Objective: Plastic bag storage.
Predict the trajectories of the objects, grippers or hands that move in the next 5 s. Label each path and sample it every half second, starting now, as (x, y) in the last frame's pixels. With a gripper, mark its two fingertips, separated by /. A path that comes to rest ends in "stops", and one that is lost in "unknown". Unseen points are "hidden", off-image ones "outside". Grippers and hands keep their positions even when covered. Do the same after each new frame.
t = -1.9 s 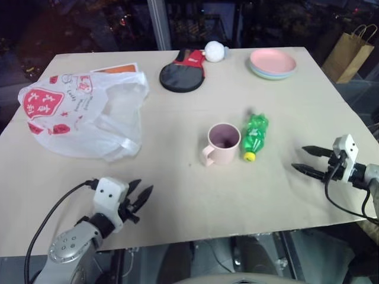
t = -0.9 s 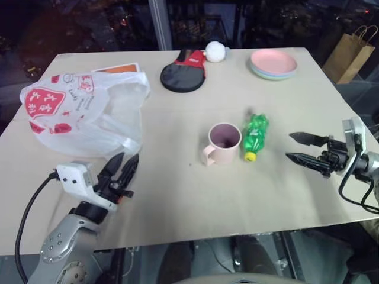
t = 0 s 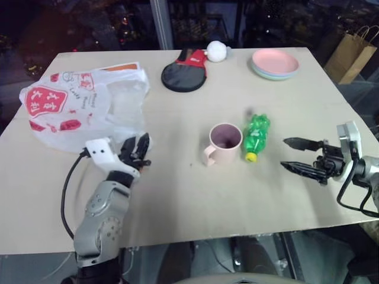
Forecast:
white plastic bag with red print: (87, 110) (94, 117) (102, 125) (101, 131) (102, 132) (101, 132) (101, 132) (101, 132) (101, 132) (100, 128) (109, 127)
pink mug: (223, 144) (223, 144) (223, 144) (223, 144) (224, 129) (229, 125) (227, 124) (225, 122) (228, 119) (211, 117) (159, 135)
green bottle with yellow cap: (255, 136) (255, 136) (255, 136) (255, 136) (256, 136) (254, 136) (252, 136) (256, 137) (268, 138) (276, 140) (277, 142)
left gripper: (136, 137)/(147, 133) (148, 142)/(155, 142) (157, 149)/(161, 150) (141, 156)/(143, 158) (129, 154)/(131, 155) (129, 153)/(131, 155) (130, 154)/(133, 155) (131, 154)/(134, 156) (131, 153)/(134, 155) (136, 142)/(138, 143) (150, 144)/(152, 146)
right gripper: (283, 140)/(280, 163) (272, 142)/(269, 167) (258, 145)/(255, 171) (225, 160)/(218, 185) (217, 143)/(203, 163) (240, 130)/(225, 148) (242, 122)/(225, 139) (236, 126)/(218, 140) (234, 130)/(223, 138) (221, 130)/(217, 133) (174, 144)/(170, 148)

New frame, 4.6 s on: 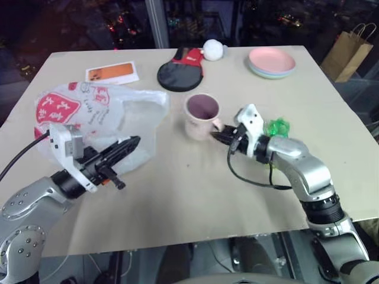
white plastic bag with red print: (99, 126) (111, 127) (113, 145) (115, 144) (121, 136) (123, 135) (123, 136) (124, 135) (124, 135) (119, 130) (114, 125)
pink mug: (202, 117) (149, 140) (142, 155) (157, 134) (171, 120) (173, 127) (176, 132) (176, 132) (176, 132) (171, 133) (167, 134)
green bottle with yellow cap: (276, 141) (278, 142) (279, 143) (279, 143) (280, 143) (282, 144) (280, 143) (276, 137) (259, 131) (221, 144) (183, 158)
left gripper: (138, 136)/(140, 138) (153, 146)/(155, 148) (161, 148)/(163, 150) (160, 145)/(162, 148) (149, 127)/(151, 129) (134, 111)/(137, 113) (135, 109)/(138, 111) (139, 109)/(141, 110) (142, 109)/(144, 110) (142, 116)/(145, 117) (143, 123)/(146, 124)
right gripper: (214, 130)/(210, 134) (163, 147)/(160, 152) (155, 160)/(154, 164) (166, 134)/(164, 137) (160, 131)/(153, 139) (202, 127)/(188, 143) (267, 112)/(250, 127) (273, 127)/(257, 139) (265, 137)/(250, 149) (232, 148)/(221, 162) (199, 159)/(191, 175)

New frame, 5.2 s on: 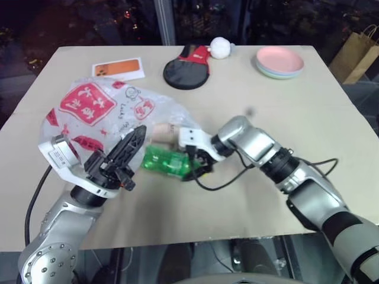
white plastic bag with red print: (113, 123) (108, 127) (116, 122) (128, 108) (131, 105) (121, 101) (115, 99) (115, 100) (114, 98) (113, 96) (114, 95)
pink mug: (165, 135) (162, 132) (164, 124) (165, 117) (166, 116) (167, 115) stops
green bottle with yellow cap: (171, 163) (169, 163) (164, 146) (161, 140) (157, 144) (157, 141) (152, 143) (145, 149) (136, 155) (125, 164) (124, 164)
left gripper: (143, 125)/(146, 127) (150, 144)/(153, 146) (154, 155)/(157, 157) (146, 140)/(149, 142) (139, 129)/(142, 130) (90, 118)/(93, 119) (66, 115)/(69, 115) (75, 117)/(78, 118) (80, 118)/(83, 119) (85, 119)/(88, 120) (85, 113)/(88, 114)
right gripper: (188, 163)/(181, 180) (182, 162)/(174, 180) (169, 143)/(161, 158) (158, 128)/(145, 142) (196, 131)/(186, 150) (204, 125)/(192, 144) (199, 120)/(185, 132) (192, 126)/(177, 132) (181, 138)/(166, 151) (166, 153)/(154, 178) (157, 162)/(141, 185)

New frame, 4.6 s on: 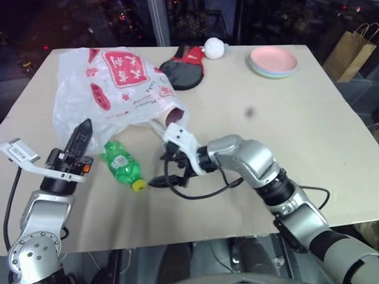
white plastic bag with red print: (113, 96) (114, 95) (113, 98) (107, 107) (117, 106) (118, 100) (114, 94) (111, 88) (110, 89) (124, 93) (136, 85)
pink mug: (169, 113) (169, 113) (168, 114) (164, 118) (170, 112) (171, 109) (169, 108) (166, 106) (167, 106) (172, 96) (180, 93)
green bottle with yellow cap: (124, 164) (124, 163) (123, 164) (123, 164) (161, 150) (170, 143) (168, 138) (167, 133) (153, 134) (166, 99) (180, 97)
left gripper: (88, 118)/(91, 120) (83, 111)/(86, 112) (77, 116)/(80, 117) (68, 145)/(71, 145) (126, 151)/(129, 152) (121, 130)/(123, 132) (95, 105)/(98, 107) (69, 80)/(72, 82) (58, 88)/(62, 89) (98, 130)/(101, 132) (99, 122)/(102, 123)
right gripper: (160, 157)/(148, 183) (155, 163)/(138, 185) (160, 167)/(143, 188) (161, 148)/(145, 165) (174, 136)/(159, 154) (178, 135)/(164, 153) (179, 137)/(167, 154) (179, 138)/(169, 154) (165, 139)/(154, 154) (171, 101)/(159, 110) (187, 100)/(175, 107)

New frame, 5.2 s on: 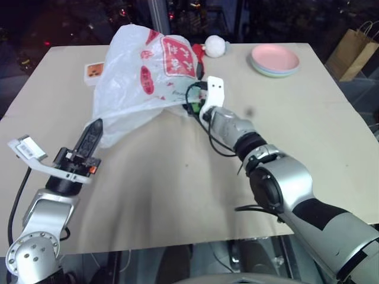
white plastic bag with red print: (141, 82) (152, 69) (145, 71) (130, 83) (133, 89) (134, 92) (137, 92) (143, 93) (152, 99) (167, 104) (198, 93)
pink mug: (184, 92) (191, 82) (181, 81) (165, 91) (167, 93) (168, 94) (170, 95) (174, 99) (179, 105) (192, 106) (217, 101)
green bottle with yellow cap: (187, 96) (200, 88) (173, 95) (156, 112) (156, 113) (157, 113) (157, 116) (154, 126) (153, 135) (172, 137) (208, 129)
left gripper: (99, 118)/(102, 120) (95, 82)/(99, 84) (97, 78)/(101, 80) (105, 93)/(108, 94) (114, 117)/(117, 119) (119, 129)/(122, 130) (120, 129)/(123, 130) (128, 128)/(131, 129) (153, 142)/(156, 144) (180, 157)/(182, 159) (196, 108)/(199, 110)
right gripper: (194, 99)/(182, 105) (200, 82)/(187, 85) (177, 84)/(167, 100) (185, 102)/(171, 122) (198, 102)/(182, 112) (201, 102)/(187, 106) (196, 108)/(192, 110) (200, 111)/(198, 113) (211, 126)/(209, 128) (228, 116)/(225, 117) (248, 64)/(246, 66)

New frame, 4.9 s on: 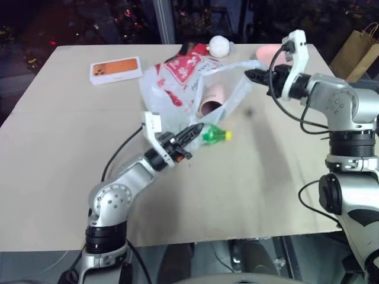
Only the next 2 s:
white plastic bag with red print: (191, 96) (218, 85) (211, 63) (196, 72) (182, 86)
pink mug: (213, 101) (231, 100) (240, 99) (238, 107) (230, 110)
green bottle with yellow cap: (205, 135) (216, 111) (217, 105) (205, 108) (193, 112)
left gripper: (201, 123)/(204, 125) (182, 67)/(185, 69) (120, 19)/(123, 20) (98, 44)/(108, 43) (107, 136)/(130, 137)
right gripper: (246, 71)/(245, 73) (252, 44)/(250, 46) (292, 13)/(290, 16) (314, 56)/(303, 61) (314, 122)/(300, 131)

